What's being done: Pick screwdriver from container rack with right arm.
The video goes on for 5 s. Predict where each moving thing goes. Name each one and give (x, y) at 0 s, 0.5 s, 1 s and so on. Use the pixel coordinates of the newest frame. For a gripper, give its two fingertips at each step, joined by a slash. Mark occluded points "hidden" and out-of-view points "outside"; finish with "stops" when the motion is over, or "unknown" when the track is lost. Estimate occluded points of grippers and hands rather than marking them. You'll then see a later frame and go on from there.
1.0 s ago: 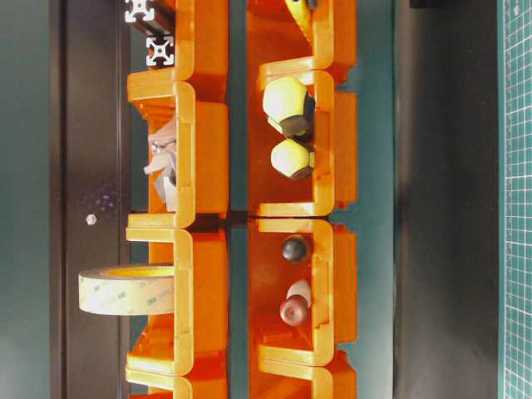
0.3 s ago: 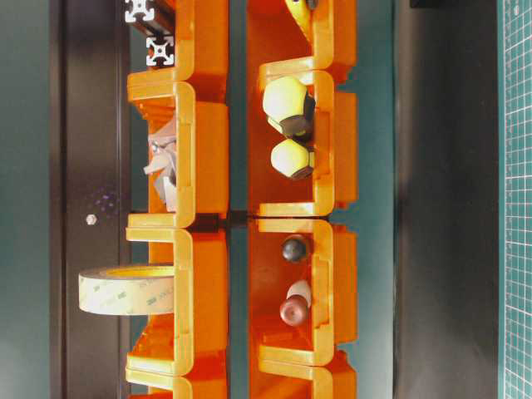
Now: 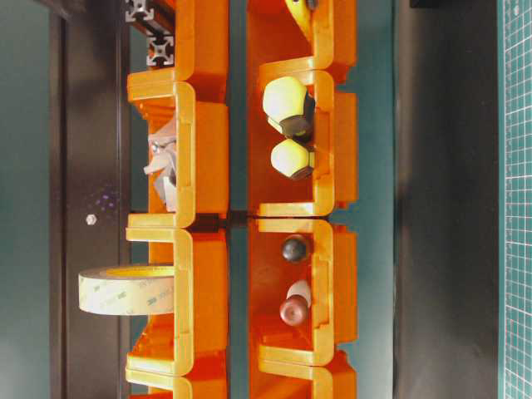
large yellow and black screwdriver: (289, 108) (289, 108) (289, 108) (289, 108) (289, 108) (289, 108) (276, 107) (268, 84) (263, 55) (259, 31) (260, 27)
small yellow and black screwdriver: (293, 160) (293, 160) (293, 160) (293, 160) (293, 160) (293, 160) (293, 160) (293, 163) (293, 167) stops
black robot gripper: outside (177, 72)/(187, 56) (172, 44)/(183, 29) (206, 55)/(285, 27) (239, 107)/(331, 87) (251, 127)/(332, 115) (241, 120)/(307, 111) outside outside outside outside

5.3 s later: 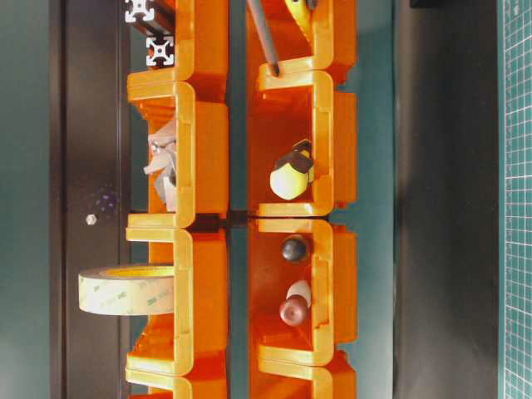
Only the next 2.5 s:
large yellow and black screwdriver: (260, 25) (341, 77) (423, 129) (490, 177) (502, 210) (514, 243)

